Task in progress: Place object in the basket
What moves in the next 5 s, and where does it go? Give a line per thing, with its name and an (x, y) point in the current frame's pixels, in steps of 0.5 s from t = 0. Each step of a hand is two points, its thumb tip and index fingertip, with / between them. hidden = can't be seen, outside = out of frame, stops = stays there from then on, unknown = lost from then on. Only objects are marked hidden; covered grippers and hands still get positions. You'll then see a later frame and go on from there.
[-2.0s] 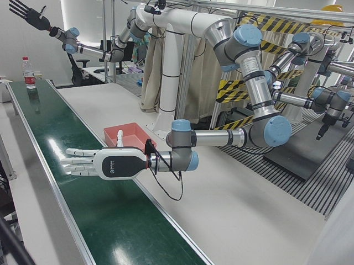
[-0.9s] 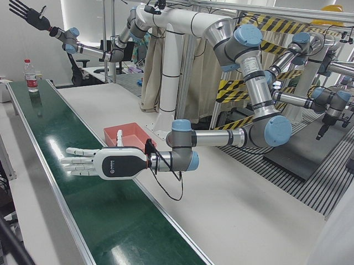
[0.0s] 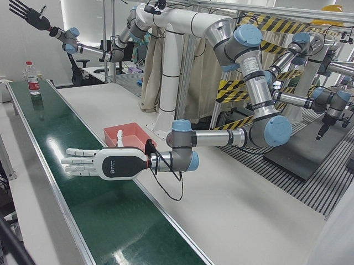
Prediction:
clear water bottle with red cap: (33, 79) (34, 80) (35, 81) (36, 83) (37, 84) (38, 86) (39, 87) (40, 89) (42, 91) (43, 92) (44, 94)
right white robot hand: (121, 131)/(66, 151) (121, 130)/(67, 149) (121, 129)/(67, 147) (121, 128)/(67, 146) stops

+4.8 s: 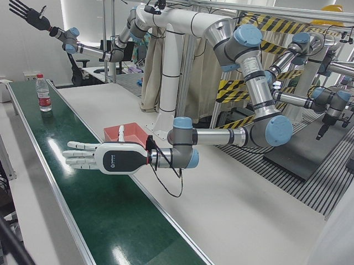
clear water bottle with red cap: (43, 93) (45, 95) (46, 97) (48, 99) (49, 101) (50, 103) (52, 105) (54, 107) (55, 109) (57, 111) (59, 114)
right white robot hand: (122, 126)/(68, 144) (122, 126)/(68, 144) (122, 125)/(68, 143) (122, 126)/(68, 143) (122, 126)/(69, 144) (122, 129)/(69, 147) (122, 131)/(69, 150) (117, 127)/(64, 145) (111, 123)/(59, 139) (106, 119)/(54, 133) (104, 120)/(53, 134)

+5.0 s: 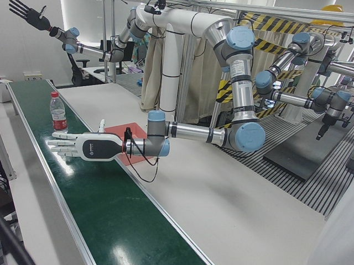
clear water bottle with red cap: (59, 114) (61, 117) (62, 119) (64, 122) (66, 125) (69, 129) (71, 132) (74, 134) (77, 134) (80, 124) (94, 116)
right white robot hand: (103, 120)/(53, 134) (101, 118)/(51, 132) (99, 117)/(49, 130) (99, 118)/(50, 130) (97, 119)/(49, 131) (95, 120)/(47, 132) (93, 120)/(44, 132) (86, 122)/(57, 131) (80, 121)/(68, 127) (81, 113)/(70, 116) (95, 106)/(85, 109)

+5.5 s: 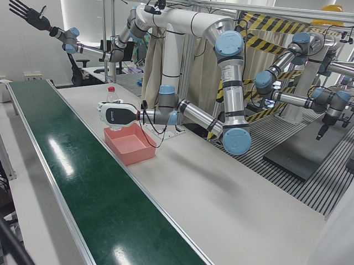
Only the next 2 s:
clear water bottle with red cap: (114, 110) (125, 112) (126, 118) (124, 126) (123, 134)
right white robot hand: (116, 100)/(107, 103) (126, 104)/(118, 106) (134, 102)/(120, 105) (141, 98)/(119, 104) (148, 94)/(118, 102)

